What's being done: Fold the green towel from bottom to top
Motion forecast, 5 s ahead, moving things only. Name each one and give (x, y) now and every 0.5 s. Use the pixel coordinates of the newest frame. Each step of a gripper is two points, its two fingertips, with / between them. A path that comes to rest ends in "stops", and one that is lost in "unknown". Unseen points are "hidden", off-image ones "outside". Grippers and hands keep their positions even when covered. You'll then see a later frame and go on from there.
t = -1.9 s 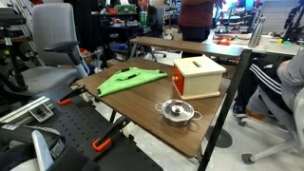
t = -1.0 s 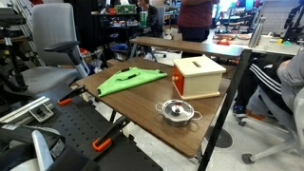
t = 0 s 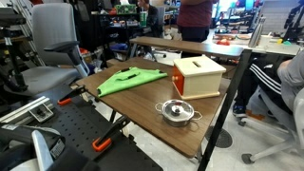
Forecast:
gripper: (108, 10)/(87, 20) (127, 40)/(102, 48) (125, 57)/(100, 61) (116, 78)/(91, 78) (112, 89)/(88, 89) (115, 91)/(93, 93) (118, 90)/(99, 92) (122, 88)/(103, 90) (123, 87)/(105, 89) (122, 84)/(103, 88) (118, 86)/(98, 89)

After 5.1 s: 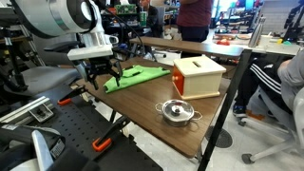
green towel: (134, 77) (135, 77) (136, 76) (140, 74) (143, 72) (144, 67) (146, 66) (149, 68) (153, 67) (155, 69) (155, 69)
gripper: (118, 86)/(98, 89) (117, 87)/(102, 90) (115, 88)/(111, 88) (119, 84)/(118, 84) (119, 71)/(119, 71) (127, 55)/(126, 55) (142, 52)/(141, 52) (153, 61)/(152, 61) (163, 64)/(162, 64) (165, 70)/(164, 70) (167, 67)/(159, 68)

